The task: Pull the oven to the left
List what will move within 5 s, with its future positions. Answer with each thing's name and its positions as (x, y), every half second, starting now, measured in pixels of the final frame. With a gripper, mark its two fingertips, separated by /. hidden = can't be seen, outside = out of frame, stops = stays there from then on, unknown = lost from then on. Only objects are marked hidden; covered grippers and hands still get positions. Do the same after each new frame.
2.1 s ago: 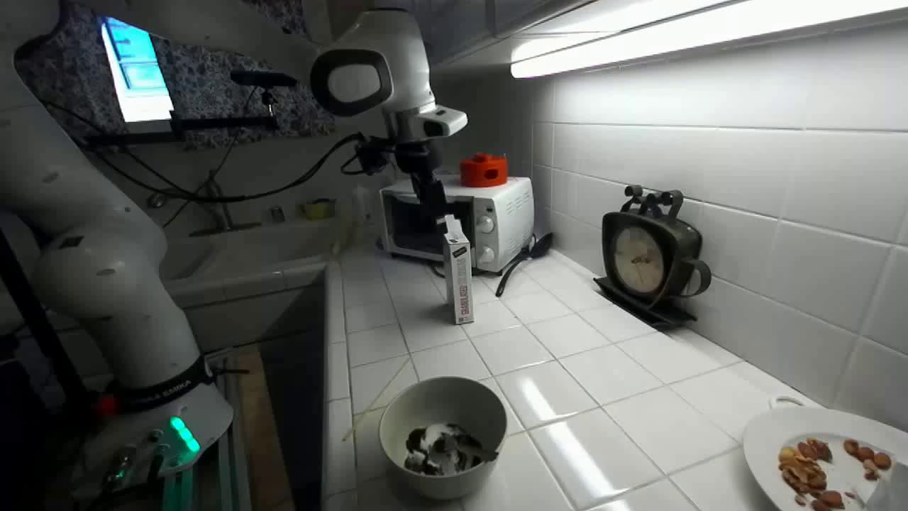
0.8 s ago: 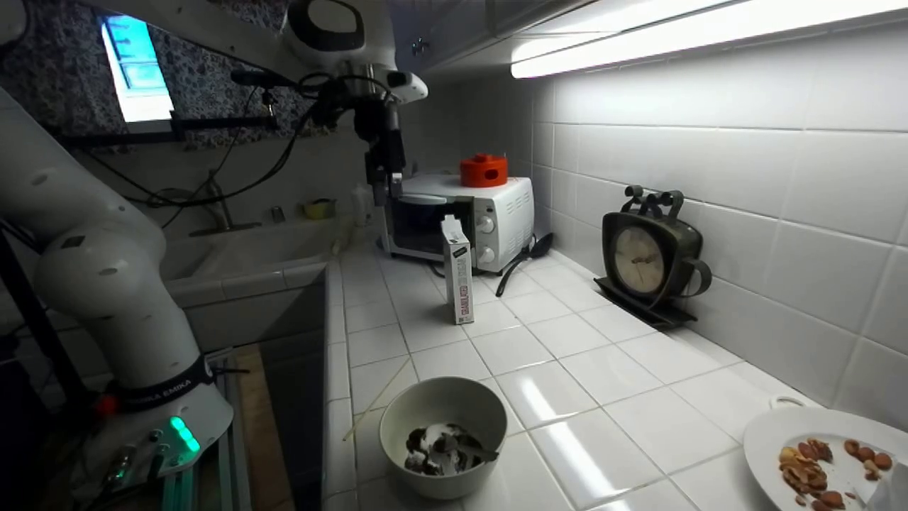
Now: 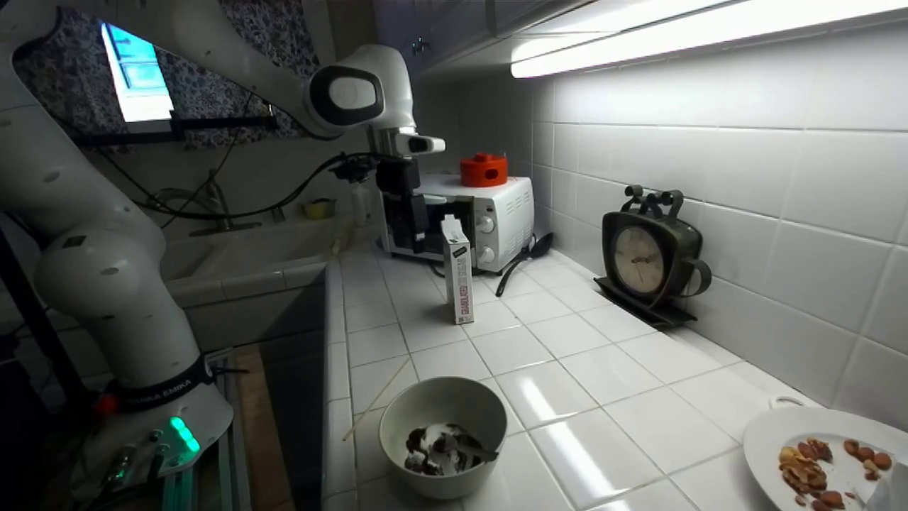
gripper: (421, 252)/(404, 247) (419, 240)/(404, 234) (385, 191)/(370, 193) (364, 183)/(350, 186) (369, 192)/(359, 192) (364, 207)/(361, 206) (371, 211)/(367, 209) (381, 216)/(384, 210) (383, 227)/(390, 219) (384, 234)/(394, 225) (393, 238)/(400, 229)

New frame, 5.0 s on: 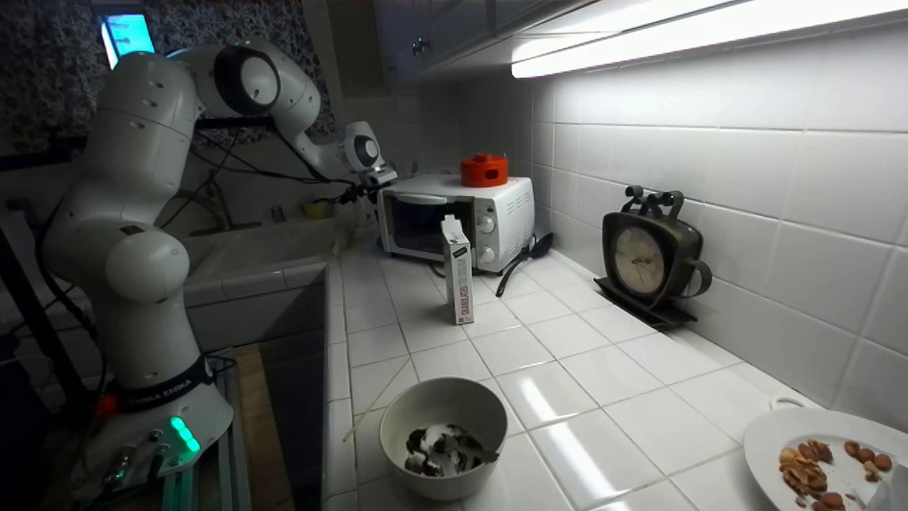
white toaster oven: (457, 223) (457, 223) (456, 223) (454, 223) (449, 223) (442, 222) stops
red lidded pot: (484, 170) (484, 170) (484, 170) (483, 170) (477, 170) (471, 170) stops
gripper: (393, 238)/(400, 229) (398, 245)/(402, 237) (399, 241)/(400, 239) (383, 235)/(383, 234) (382, 220)/(382, 219) (378, 216)/(378, 215) (372, 216)/(371, 215) (370, 216)/(369, 214) (365, 215)/(362, 206) (364, 210)/(364, 203) (360, 205)/(361, 199)

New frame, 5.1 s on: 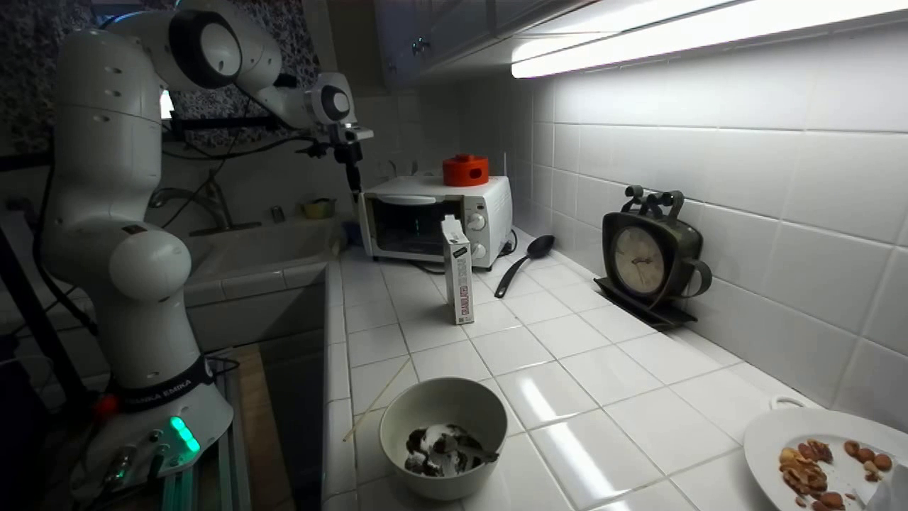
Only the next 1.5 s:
gripper: (360, 202)/(361, 197) (353, 165)/(349, 161) (343, 150)/(327, 149) (335, 148)/(315, 149)

